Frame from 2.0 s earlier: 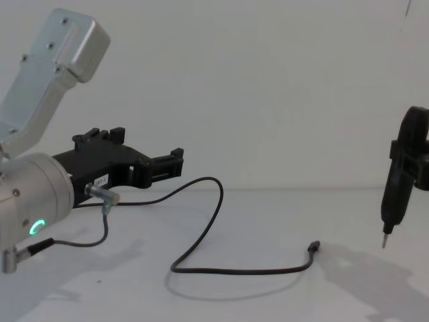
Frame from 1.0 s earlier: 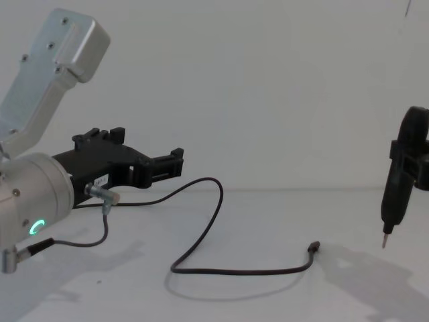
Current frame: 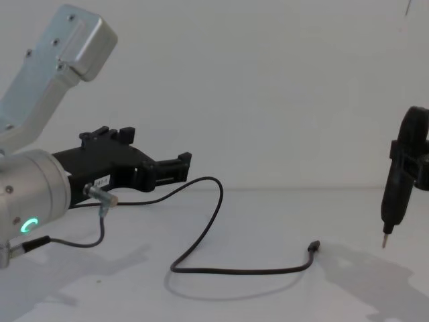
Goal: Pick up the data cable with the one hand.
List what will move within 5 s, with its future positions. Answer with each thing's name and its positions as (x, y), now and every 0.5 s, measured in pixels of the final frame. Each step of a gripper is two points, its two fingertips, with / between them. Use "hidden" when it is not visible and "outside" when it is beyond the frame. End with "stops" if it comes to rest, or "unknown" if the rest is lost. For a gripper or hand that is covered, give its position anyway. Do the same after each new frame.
black data cable: (200, 240) (200, 240) (200, 240) (200, 240) (200, 240) (200, 240) (198, 237) (195, 233) (188, 225) (187, 224) (195, 225)
black voltage tester pen: (404, 170) (404, 170) (404, 170) (404, 170) (404, 170) (404, 170) (404, 170) (404, 170) (404, 170) (404, 170) (406, 162)
left gripper: (130, 134)/(187, 160) (145, 144)/(195, 182) (142, 172)/(183, 219) (158, 193)/(195, 241) (178, 210)/(213, 260) (202, 225)/(234, 275) (218, 235)/(245, 278) (228, 246)/(241, 268) (231, 252)/(235, 260) (232, 251)/(236, 259) (237, 248)/(241, 256)
right gripper: (392, 151)/(406, 147) (392, 151)/(406, 147) (392, 151)/(406, 147) (392, 151)/(406, 147) (392, 151)/(406, 147) (392, 151)/(406, 147) (392, 151)/(406, 147) (392, 151)/(406, 147) (392, 151)/(406, 147) (392, 150)/(406, 146) (395, 142)/(408, 138)

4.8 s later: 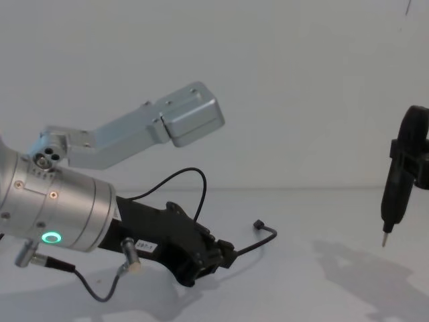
black data cable: (188, 224) (205, 226) (221, 229) (235, 231) (238, 231) stops
black voltage tester pen: (404, 169) (408, 151) (412, 133) (413, 117) (397, 107) (389, 110) (386, 120) (383, 131) (381, 134) stops
left gripper: (232, 250)/(236, 258) (245, 245)/(249, 254) (258, 239)/(261, 250) (269, 235)/(272, 248) (272, 235)/(274, 248) stops
right gripper: (392, 150)/(406, 146) (398, 130)/(411, 127) (404, 110)/(417, 109) (406, 93)/(418, 93) (389, 83)/(400, 84) (380, 86)/(391, 87) (376, 96)/(387, 97) (372, 107)/(383, 107) (370, 110)/(381, 110) stops

